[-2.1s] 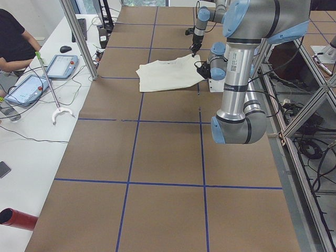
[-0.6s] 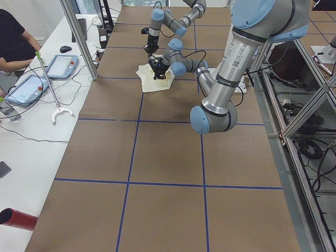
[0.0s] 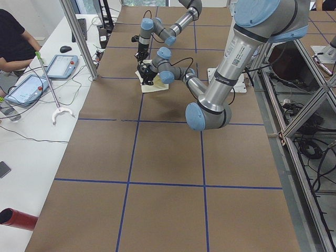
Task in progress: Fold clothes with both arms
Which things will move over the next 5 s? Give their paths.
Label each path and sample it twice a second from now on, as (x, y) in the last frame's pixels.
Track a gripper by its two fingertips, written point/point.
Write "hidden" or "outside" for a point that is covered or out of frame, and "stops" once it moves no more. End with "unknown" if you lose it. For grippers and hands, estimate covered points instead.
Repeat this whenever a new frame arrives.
robot's left gripper: (143, 84)/(143, 84) (142, 84)/(142, 83) (154, 83)/(154, 82) (165, 84)/(165, 84) (165, 84)/(164, 82) (161, 82)/(161, 82) (160, 82)/(160, 82) (159, 85)/(159, 85) (157, 85)/(157, 85) (159, 82)/(159, 82) (168, 79)/(168, 79)

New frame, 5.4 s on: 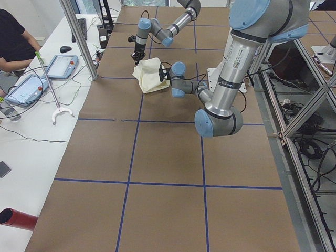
robot's left gripper: (172, 79)/(172, 79) (172, 75)/(172, 75) (160, 80)/(160, 79) (158, 85)/(157, 81) (159, 87)/(157, 82) (159, 85)/(158, 85) (158, 85)/(158, 84) (158, 82)/(158, 80) (156, 76)/(155, 72) (159, 71)/(159, 71) (163, 76)/(163, 76)
robot's right gripper: (137, 65)/(137, 65) (137, 65)/(137, 65) (137, 65)/(137, 65) (137, 65)/(137, 65) (137, 65)/(137, 65) (137, 66)/(138, 66) (137, 65)/(137, 65) (135, 63)/(136, 62) (132, 62)/(140, 60) (133, 62)/(140, 60) (131, 59)/(139, 57)

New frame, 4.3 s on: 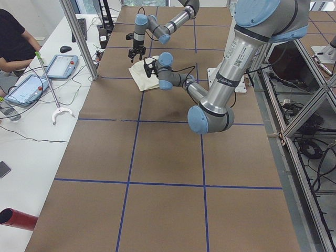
robot's left gripper: (155, 71)/(155, 70) (162, 74)/(162, 74) (165, 77)/(165, 77) (169, 79)/(169, 79) (173, 80)/(173, 80) (166, 94)/(166, 94) (152, 123)/(153, 120) (137, 154)/(143, 142) (139, 163)/(145, 147) (140, 158)/(146, 141) (136, 161)/(141, 144)
robot's right gripper: (133, 63)/(141, 61) (132, 60)/(139, 58) (131, 57)/(138, 55) (130, 56)/(138, 55) (132, 50)/(140, 48) (143, 36)/(148, 33) (158, 27)/(159, 23) (167, 23)/(167, 19) (166, 17)/(166, 14) (162, 11)/(162, 7) (162, 11)/(162, 6)

